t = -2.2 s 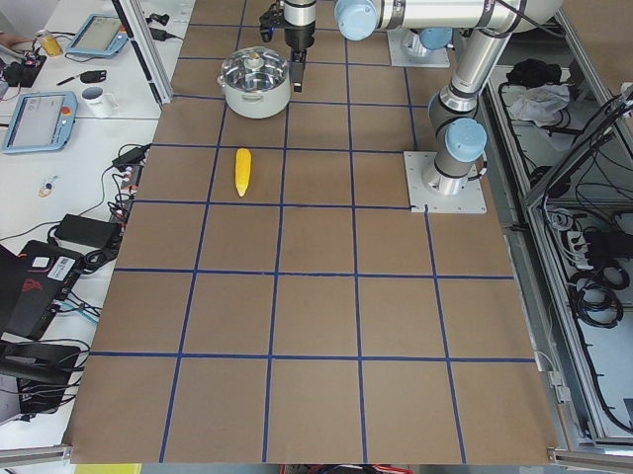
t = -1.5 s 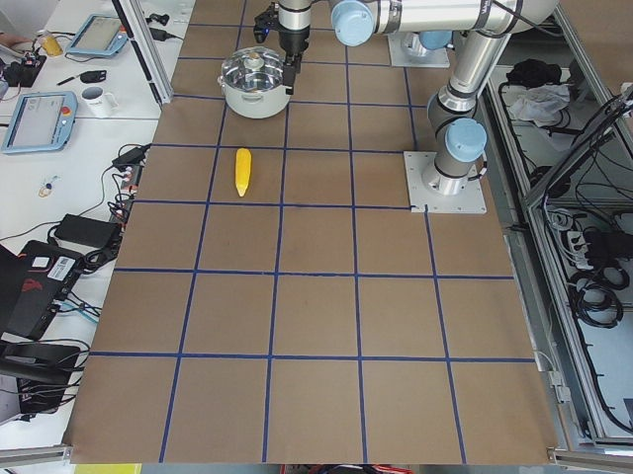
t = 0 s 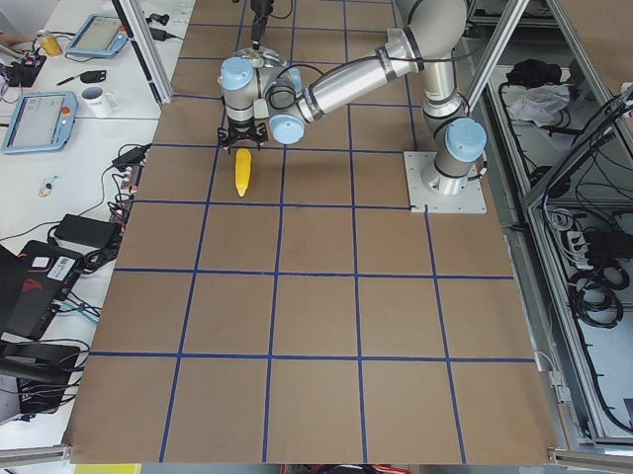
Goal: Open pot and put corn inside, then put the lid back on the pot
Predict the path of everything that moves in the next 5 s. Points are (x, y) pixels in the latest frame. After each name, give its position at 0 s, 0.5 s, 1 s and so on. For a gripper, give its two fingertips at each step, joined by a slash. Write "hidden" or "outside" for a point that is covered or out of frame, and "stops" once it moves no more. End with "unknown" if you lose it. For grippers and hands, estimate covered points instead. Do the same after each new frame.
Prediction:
yellow corn cob: (242, 171) (242, 171) (242, 171) (241, 169) (240, 167) (238, 164) (238, 141) (240, 104) (245, 77) (256, 66) (256, 71)
robot's left gripper: (231, 153)/(258, 150) (230, 167)/(256, 166) (230, 172)/(256, 172) (232, 176)/(257, 175) (236, 178)/(255, 177) (236, 177)/(248, 176) (227, 152)/(239, 153) (229, 108)/(239, 110) (234, 75)/(243, 77) (249, 67)/(257, 69) (255, 71)/(263, 73)
robot's right gripper: (256, 49)/(261, 36) (251, 63)/(257, 50) (251, 64)/(255, 51) (253, 65)/(255, 52) (254, 66)/(255, 57) (252, 62)/(253, 55) (258, 36)/(258, 29) outside outside stops

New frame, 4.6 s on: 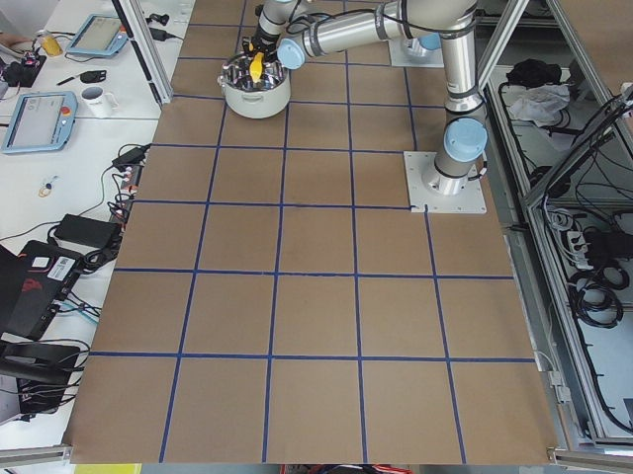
yellow corn cob: (257, 65) (256, 71) (254, 78) stops
glass pot lid: hidden hidden hidden hidden hidden hidden (253, 51) (254, 57) (255, 62) (255, 66) (255, 68)
robot's left gripper: (250, 66)/(258, 68) (255, 72)/(263, 74) (248, 67)/(267, 72) (244, 53)/(268, 58) (239, 66)/(264, 64) (243, 89)/(261, 75) (259, 90)/(267, 70) (269, 91)/(273, 72) (281, 91)/(284, 72) (284, 96)/(286, 76) (284, 96)/(285, 76)
robot's right gripper: outside outside outside outside outside (268, 7)/outside (254, 43)/(256, 36) (254, 52)/(255, 45) (254, 56)/(256, 49) (255, 60)/(257, 53) (257, 63)/(258, 56)

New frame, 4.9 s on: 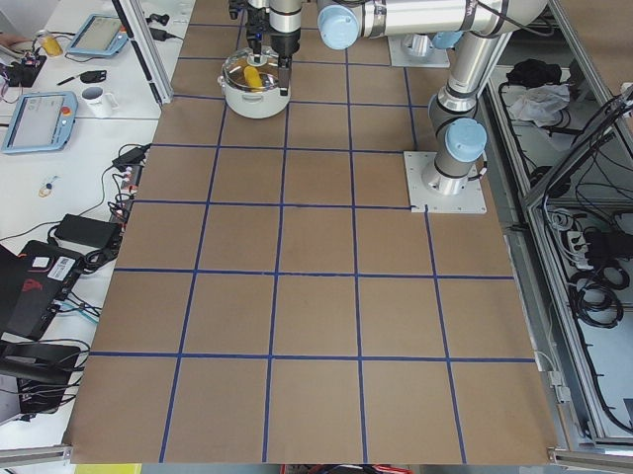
robot's right gripper: (257, 62)/(258, 55) (257, 64)/(258, 57) (254, 64)/(255, 56) (254, 65)/(254, 57) (254, 66)/(255, 58) (254, 63)/(255, 50) (267, 23)/(268, 11) outside outside stops

